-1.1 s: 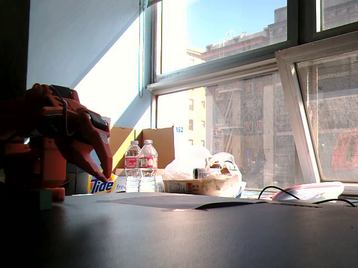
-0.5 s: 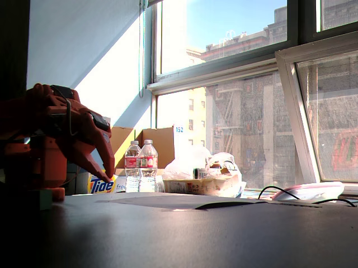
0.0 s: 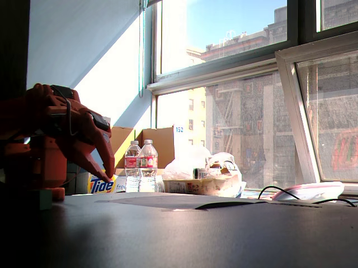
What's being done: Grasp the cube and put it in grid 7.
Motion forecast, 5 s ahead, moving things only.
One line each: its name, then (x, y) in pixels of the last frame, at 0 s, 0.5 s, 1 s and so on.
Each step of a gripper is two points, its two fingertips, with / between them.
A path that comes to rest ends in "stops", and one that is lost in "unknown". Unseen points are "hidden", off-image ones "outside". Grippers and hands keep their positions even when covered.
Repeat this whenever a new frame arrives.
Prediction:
green cube: (39, 200) (39, 200) (39, 200) (39, 200) (39, 200) (39, 200) (46, 190) (118, 120) (175, 112) (189, 152) (182, 186)
red robot gripper: (109, 182)/(111, 178) (109, 182)/(111, 178) (103, 183)/(106, 179) (79, 187)/(90, 183) (46, 192)/(70, 188) (20, 196)/(53, 194) (36, 192)/(57, 190) (109, 126)/(129, 118) (167, 117)/(180, 108) (181, 156)/(192, 151) (175, 188)/(185, 184)

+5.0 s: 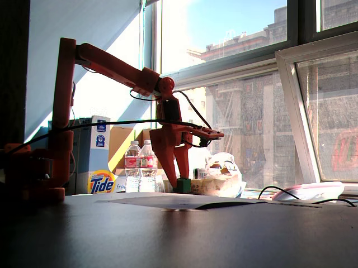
red robot gripper: (175, 188)/(185, 184) (177, 192)/(186, 187) (170, 164)/(183, 158) (146, 115)/(150, 112) (87, 142)/(90, 139) (87, 177)/(90, 173) (87, 194)/(90, 190) (89, 193)/(91, 189) stops

